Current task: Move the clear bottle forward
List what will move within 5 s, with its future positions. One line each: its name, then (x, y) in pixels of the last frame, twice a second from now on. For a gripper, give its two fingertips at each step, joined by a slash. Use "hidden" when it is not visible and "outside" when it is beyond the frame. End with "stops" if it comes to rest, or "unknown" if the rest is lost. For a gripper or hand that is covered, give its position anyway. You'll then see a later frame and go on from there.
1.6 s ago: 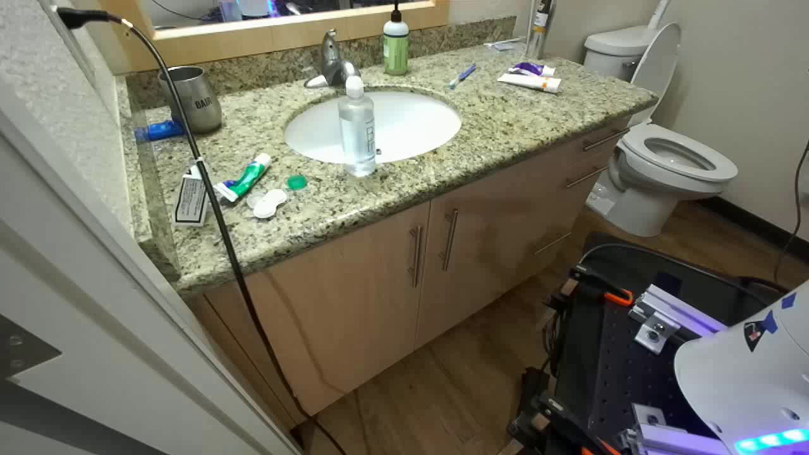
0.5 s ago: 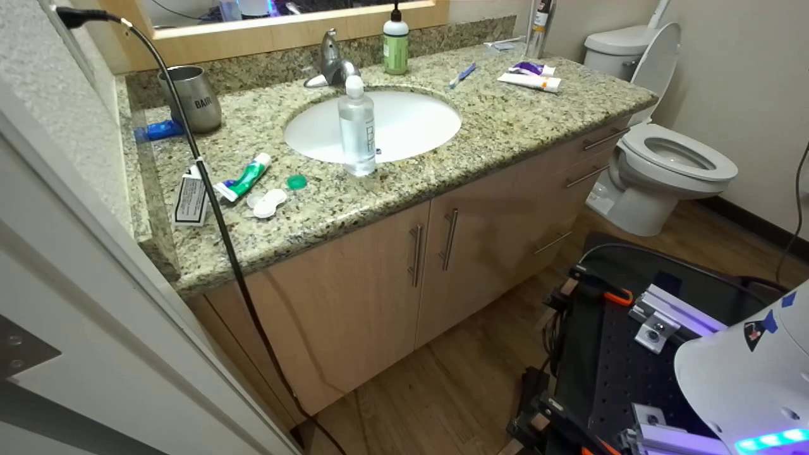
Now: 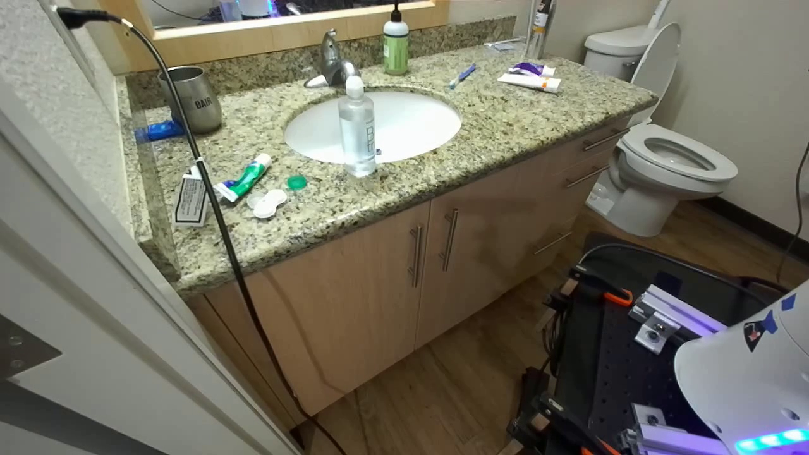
gripper: outside outside (480, 19)/(451, 43) (466, 39)/(438, 67) (405, 72)/(371, 94) (389, 87)/(354, 109) (379, 83)/(342, 104) (380, 86)/(343, 107) (381, 89)/(344, 109) (379, 94)/(348, 111) (374, 98)/(351, 112)

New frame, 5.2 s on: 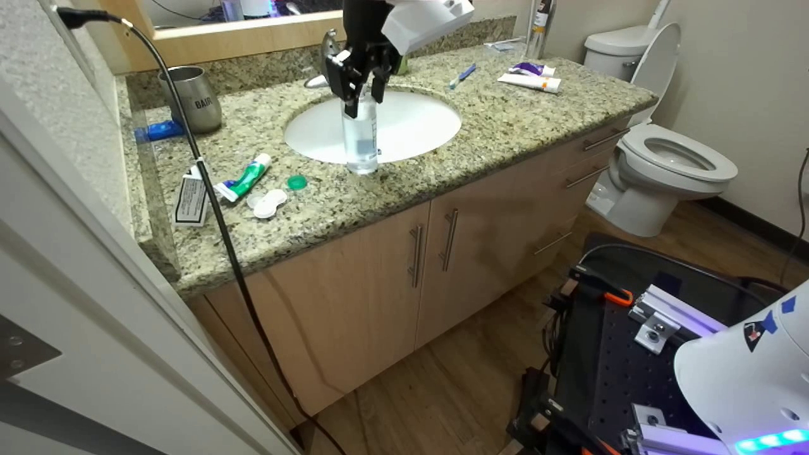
clear plastic bottle: (360, 129) (363, 142) (367, 155) (348, 142) (303, 114) (256, 91) (221, 76) (244, 45) (272, 69) (286, 106) (277, 125)
gripper: (374, 99)/(352, 113) (390, 123)/(377, 143) (381, 119)/(371, 141) (361, 107)/(349, 131) (282, 41)/(256, 65) (279, 50)/(252, 73) (222, 51)/(181, 60) (256, 15)/(220, 19) (286, 42)/(255, 51) (287, 75)/(258, 88) (286, 94)/(258, 109)

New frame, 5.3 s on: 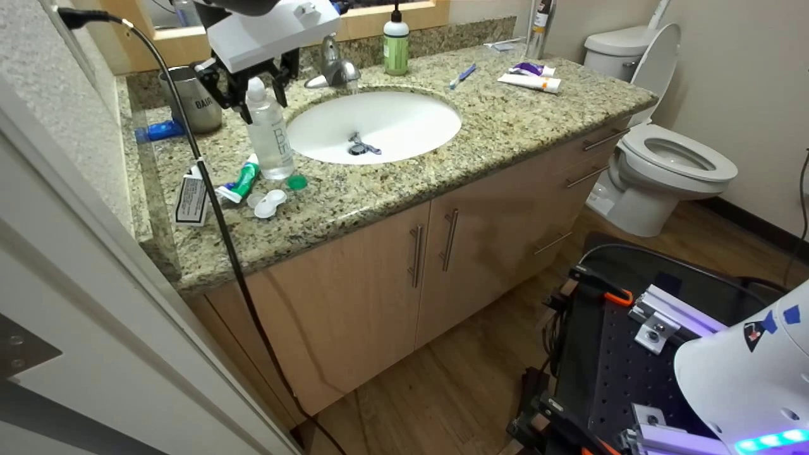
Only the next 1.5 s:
gripper: (279, 102)/(248, 117) (283, 99)/(248, 114) (284, 88)/(233, 110) outside

